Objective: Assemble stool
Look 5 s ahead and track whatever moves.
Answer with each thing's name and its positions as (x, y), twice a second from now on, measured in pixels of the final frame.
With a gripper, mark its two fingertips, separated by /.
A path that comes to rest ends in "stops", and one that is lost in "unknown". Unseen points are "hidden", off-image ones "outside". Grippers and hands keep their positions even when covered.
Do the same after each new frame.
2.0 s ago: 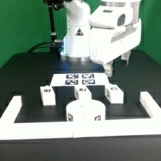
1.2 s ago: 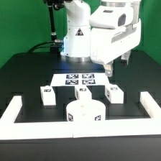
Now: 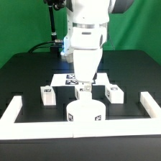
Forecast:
round white stool seat: (86, 112) (86, 112) (86, 112) (88, 113) (90, 113) (90, 113) (110, 113) (130, 113) (133, 113) stops
robot gripper: (88, 92)/(93, 80) (87, 94)/(94, 81) (87, 101)/(94, 88) (89, 106)/(94, 99) (90, 110)/(93, 108) (90, 110)/(93, 108) (112, 111)/(113, 108) (131, 110)/(132, 108) (134, 113)/(136, 106) (133, 116)/(137, 101) (133, 111)/(135, 97)

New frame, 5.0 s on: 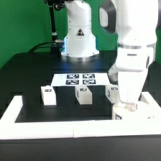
white stool leg: (114, 93) (114, 93) (114, 93) (114, 93) (114, 93) (114, 93) (114, 93) (114, 93) (115, 93) (116, 93) (124, 75)
robot gripper: (133, 111)/(135, 97) (125, 97)/(135, 84) (119, 95)/(138, 84) (111, 92)/(141, 87) (107, 91)/(137, 87) (106, 90)/(135, 87) (105, 92)/(133, 89) (105, 93)/(132, 90) (106, 93)/(130, 91) (109, 93)/(124, 92) (116, 77)/(131, 75)

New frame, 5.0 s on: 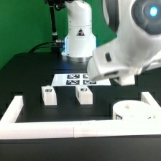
white stool leg: (124, 75) (126, 77) (139, 69) (141, 71) (139, 77) (143, 81) (150, 85) (144, 93) (147, 93) (149, 94) (147, 97)
robot gripper: (116, 77)/(131, 75) (119, 81)/(135, 78) (132, 74)/(148, 70) (132, 75)/(149, 71) (130, 78)/(148, 74) (135, 80)/(152, 77) (144, 82)/(159, 79) (136, 91)/(153, 88) (139, 91)/(156, 88) (141, 92)/(157, 89) (139, 94)/(156, 92)

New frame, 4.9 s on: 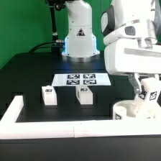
white stool leg: (147, 96) (145, 99) (145, 100) (144, 100) stops
robot gripper: (139, 94)/(156, 91) (137, 96)/(154, 94) (137, 98)/(153, 95) (131, 99)/(156, 96) (131, 99)/(156, 96) (137, 85)/(160, 83) (139, 79)/(160, 73) (138, 81)/(160, 75) (136, 83)/(160, 76) (139, 86)/(156, 76) (146, 88)/(146, 75)

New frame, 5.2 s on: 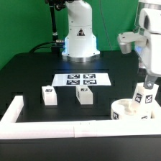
robot gripper: (148, 89)/(142, 75) (152, 90)/(134, 76) (155, 94)/(138, 79) (159, 98)/(142, 81) (159, 101)/(142, 83) (153, 103)/(138, 86) (149, 101)/(140, 89) (144, 101)/(145, 90) (140, 99)/(149, 92) (137, 96)/(152, 94) (132, 94)/(152, 96)

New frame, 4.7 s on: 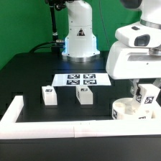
white stool leg: (145, 100) (139, 100) (134, 101) (131, 101) (129, 102) (127, 103) (127, 104) (127, 104) stops
robot gripper: (136, 95)/(154, 94) (129, 94)/(150, 97) (125, 95)/(146, 99) (123, 94)/(144, 99) (120, 94)/(145, 101) (116, 93)/(147, 102) (116, 89)/(150, 95) (116, 84)/(152, 86) (116, 85)/(152, 83) (116, 95)/(148, 88) (122, 96)/(143, 85)

